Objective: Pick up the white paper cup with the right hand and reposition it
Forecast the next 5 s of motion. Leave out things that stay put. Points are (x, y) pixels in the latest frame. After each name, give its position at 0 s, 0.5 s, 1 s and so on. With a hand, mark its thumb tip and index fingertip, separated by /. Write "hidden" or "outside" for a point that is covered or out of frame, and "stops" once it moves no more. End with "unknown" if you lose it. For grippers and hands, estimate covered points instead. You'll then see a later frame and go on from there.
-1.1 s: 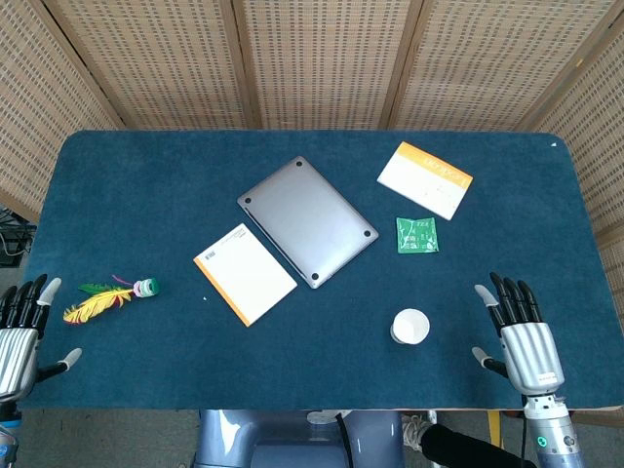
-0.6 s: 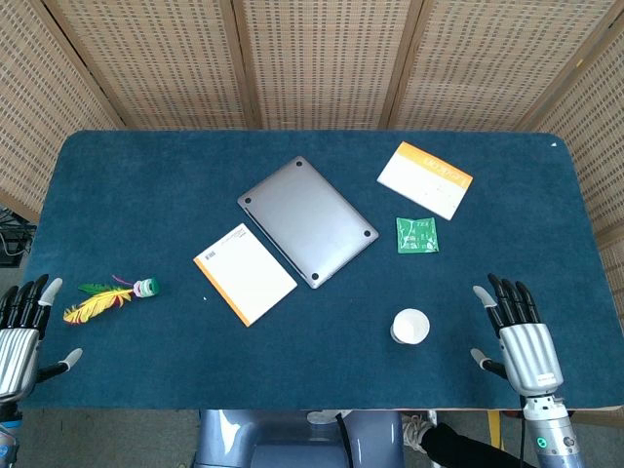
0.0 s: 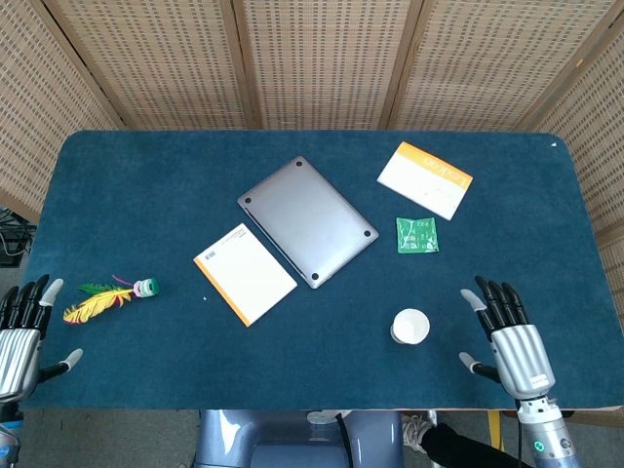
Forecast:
white paper cup: (410, 327) (410, 327) (410, 327) (410, 327) (410, 327) (394, 329) (375, 298) (380, 289) (393, 287) (398, 284) (398, 284)
right robot hand: (461, 354)/(462, 291) (425, 364)/(412, 311) (415, 358)/(402, 305) (409, 353)/(396, 305) (407, 346)/(396, 305) (394, 344)/(387, 310) (373, 312)/(372, 282) (378, 301)/(381, 273) (398, 301)/(400, 269) (397, 305)/(396, 262) (383, 305)/(378, 266)

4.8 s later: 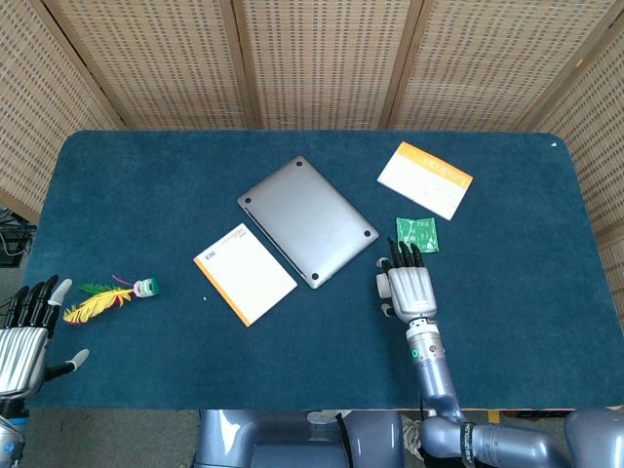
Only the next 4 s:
white paper cup: (398, 284) (398, 285) (399, 287) (377, 287) (375, 291) (377, 280) (391, 279) (401, 282) (404, 284)
left robot hand: (87, 351)/(70, 280) (89, 352)/(73, 281) (92, 352)/(76, 282) (93, 353)/(78, 283) (94, 353)/(80, 283) (95, 354)/(83, 284) (96, 354)/(84, 284) (97, 355)/(85, 285) (89, 351)/(73, 281)
right robot hand: (383, 306)/(378, 264) (383, 303)/(378, 268) (386, 301)/(381, 272) (365, 301)/(365, 273) (362, 302)/(369, 276) (362, 290)/(371, 263) (375, 288)/(385, 261) (395, 291)/(408, 264) (411, 298)/(427, 247)

